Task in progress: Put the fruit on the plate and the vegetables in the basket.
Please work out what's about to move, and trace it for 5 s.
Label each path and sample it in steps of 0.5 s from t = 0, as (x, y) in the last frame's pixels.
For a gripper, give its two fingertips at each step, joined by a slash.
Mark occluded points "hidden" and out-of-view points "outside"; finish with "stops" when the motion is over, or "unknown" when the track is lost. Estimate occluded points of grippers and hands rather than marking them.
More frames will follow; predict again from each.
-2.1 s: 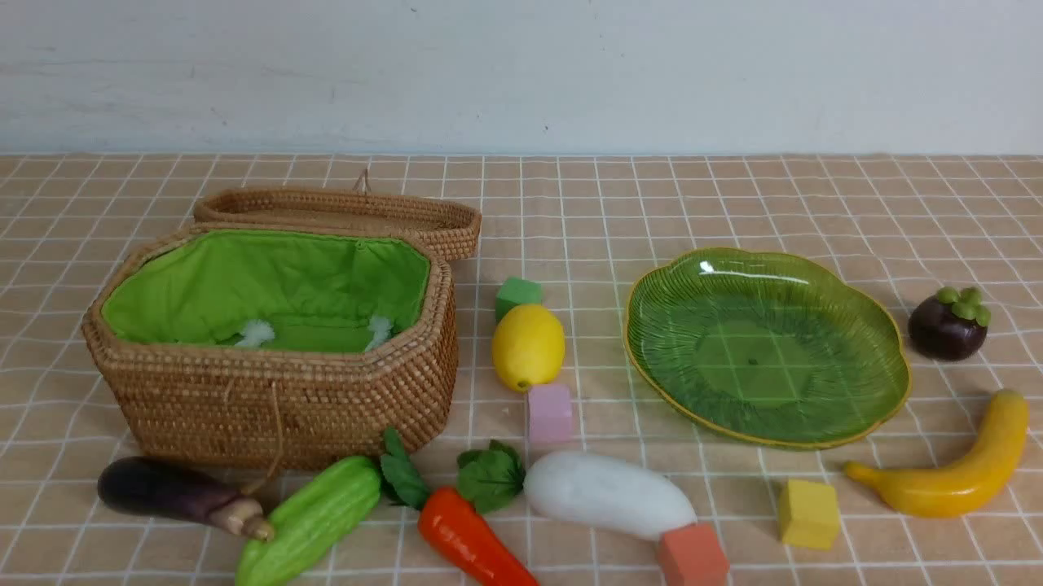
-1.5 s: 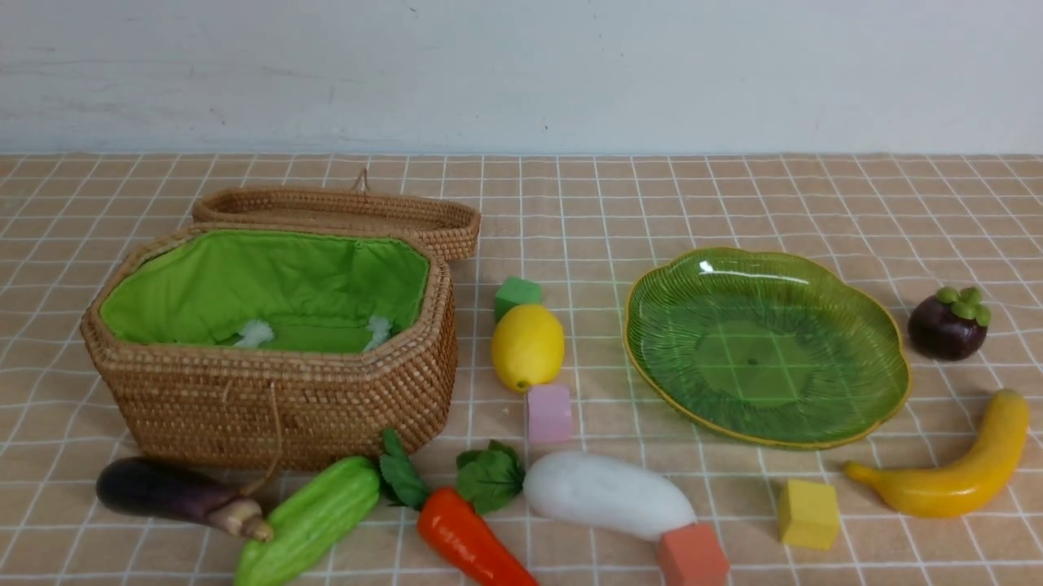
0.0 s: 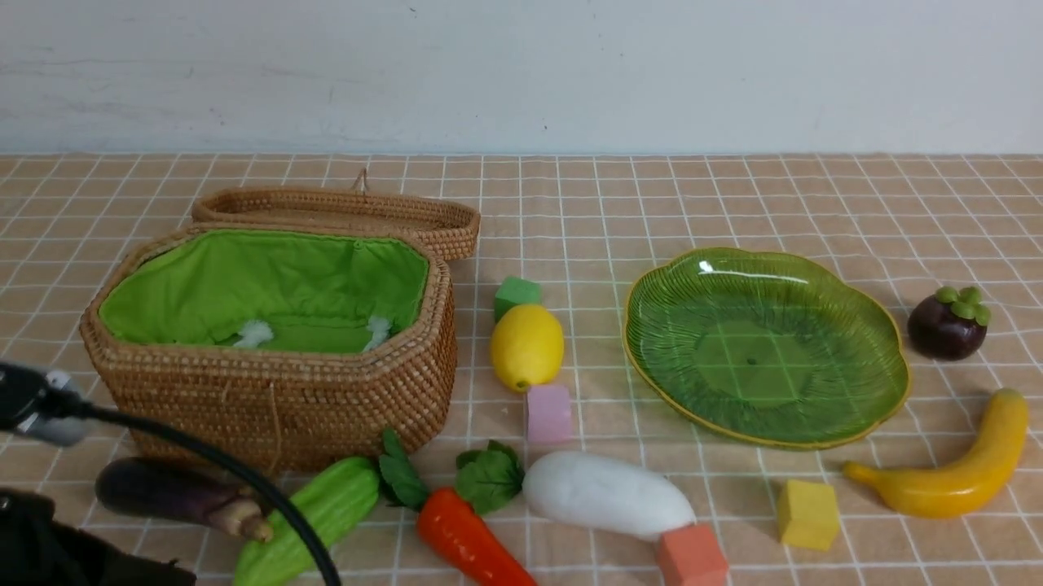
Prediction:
purple eggplant: (181, 495) (181, 495) (181, 495) (181, 496) (175, 447) (160, 321) (228, 328) (296, 335) (310, 337) stops
robot's left gripper: outside (217, 506)/(222, 534) (233, 465)/(213, 552) (232, 475)/(206, 547) (214, 499)/(195, 543) (196, 330)/(205, 383) (259, 179)/(279, 222) (261, 225)/(318, 256) (273, 556)/(288, 572) (280, 515)/(334, 556) (206, 540)/(254, 584)

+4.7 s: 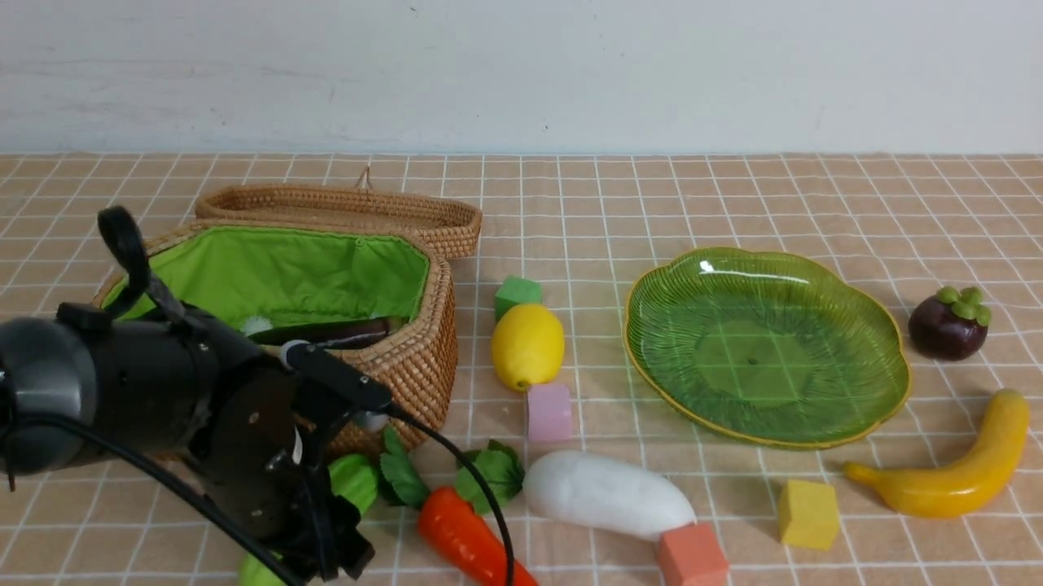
orange carrot with leaves: (460, 527) (460, 527) (460, 527) (460, 527) (460, 527) (439, 550) (311, 325) (280, 282) (280, 296) stops
white radish with leaves: (587, 492) (587, 492) (587, 492) (587, 492) (587, 492) (587, 492) (587, 492) (587, 492) (588, 487) (587, 452) (456, 356)
robot's left gripper: (280, 527)/(326, 561) (200, 461)/(233, 523) (226, 242)/(254, 295) (327, 280)/(362, 339) (549, 560)/outside outside (408, 274)/(406, 313) (384, 233)/(409, 319) (623, 460)/(619, 528) (628, 454)/(623, 517) (475, 235)/(484, 308)

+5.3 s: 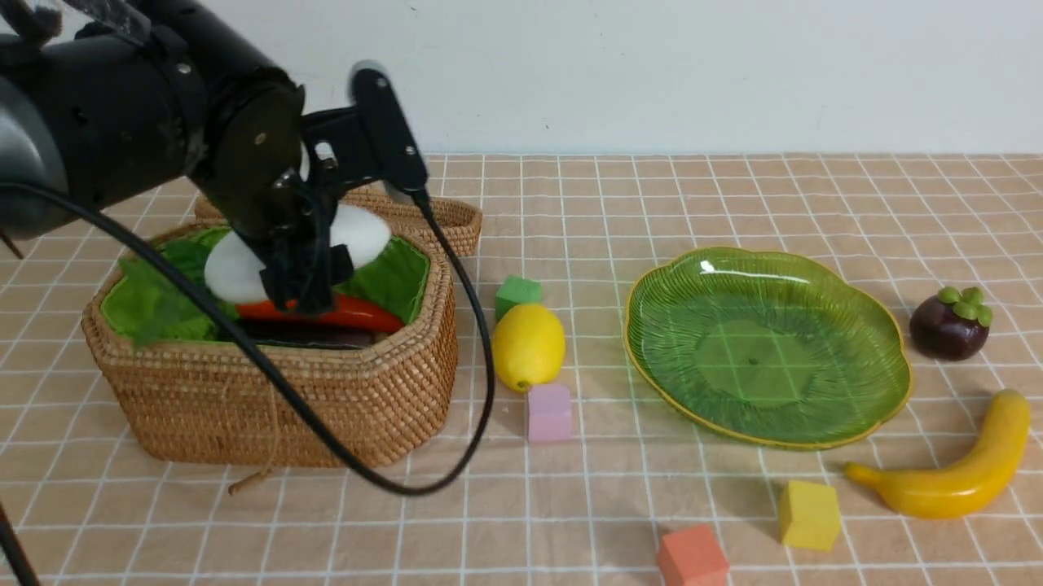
white radish with leaves: (272, 262) (293, 322) stops
yellow lemon: (528, 347) (528, 347) (528, 347) (528, 347) (531, 344) (631, 333) (768, 329) (800, 364) (836, 387) (830, 386) (827, 384)
yellow banana: (958, 472) (958, 472) (958, 472) (958, 472) (958, 472) (958, 472) (958, 472) (958, 472) (958, 472) (958, 477) (859, 381)
robot's left gripper: (294, 205)/(321, 277) (327, 174)/(354, 189) (177, 368)/(177, 368) (65, 425)/(65, 425) (69, 430)/(69, 430) (70, 429)/(71, 429) (72, 430)/(75, 432) (70, 432)/(76, 435) (73, 415)/(81, 420) stops
robot's right gripper: outside outside (711, 357)/(715, 356) (488, 317)/(554, 308) (496, 342)/(565, 334) (526, 295)/(599, 282) (725, 326)/(800, 325) (776, 319)/(860, 320) (992, 383)/outside (953, 446)/(1011, 476) (923, 347)/(965, 366)

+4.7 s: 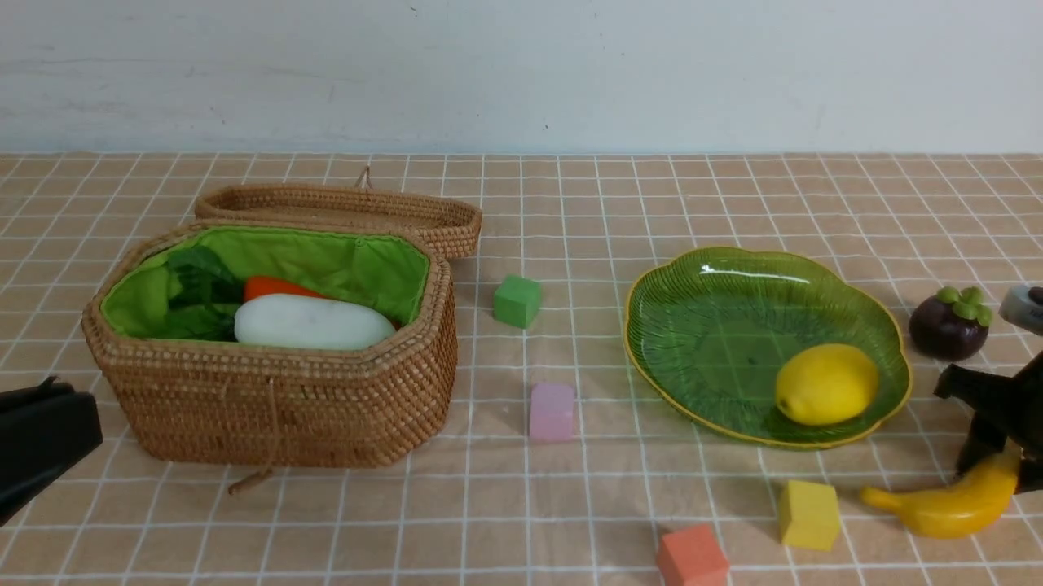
yellow banana: (965, 488) (789, 309) (709, 335) stops
purple mangosteen: (949, 324) (949, 324) (949, 324) (956, 328) (958, 314) (896, 302) (806, 325) stops
robot's left gripper: (72, 408)/(84, 414) (70, 410)/(84, 418) (69, 413)/(84, 422) (68, 414)/(84, 422) (69, 414)/(84, 423) (68, 414)/(84, 423) (45, 388)/(67, 401) (99, 535)/(99, 535) (140, 577)/(140, 577) (135, 580)/(135, 580) (132, 580)/(134, 582)
robot's right gripper: (961, 457)/(1004, 477) (793, 275)/(829, 289) (760, 256)/(829, 274) (922, 268)/(991, 291) (914, 319)/(977, 337) (821, 265)/(881, 279) (814, 243)/(882, 250) outside outside outside outside

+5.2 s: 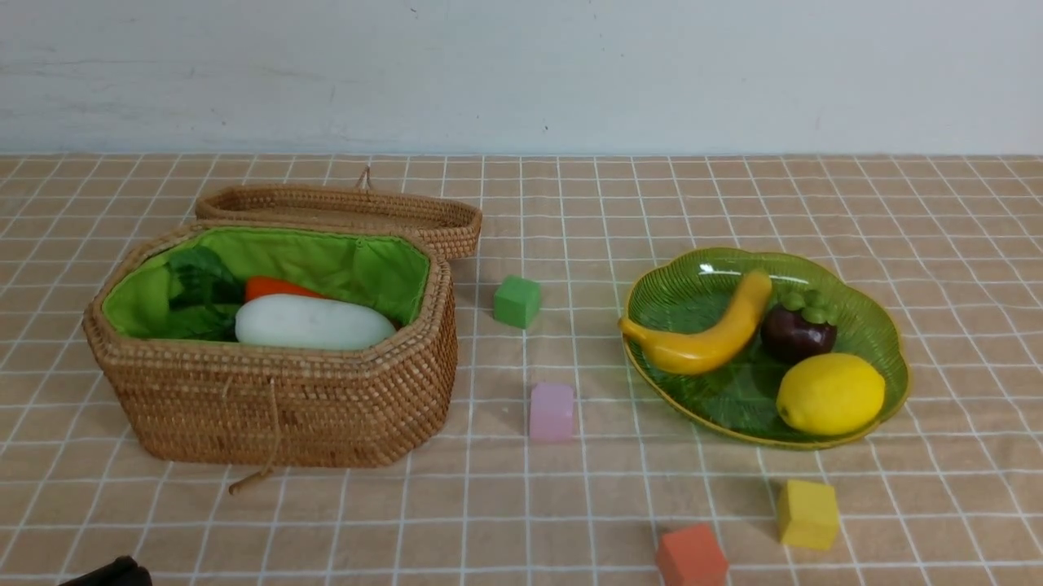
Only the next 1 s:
robot's left gripper: (132, 580)/(134, 582) (131, 579)/(136, 584) (3, 548)/(3, 548)

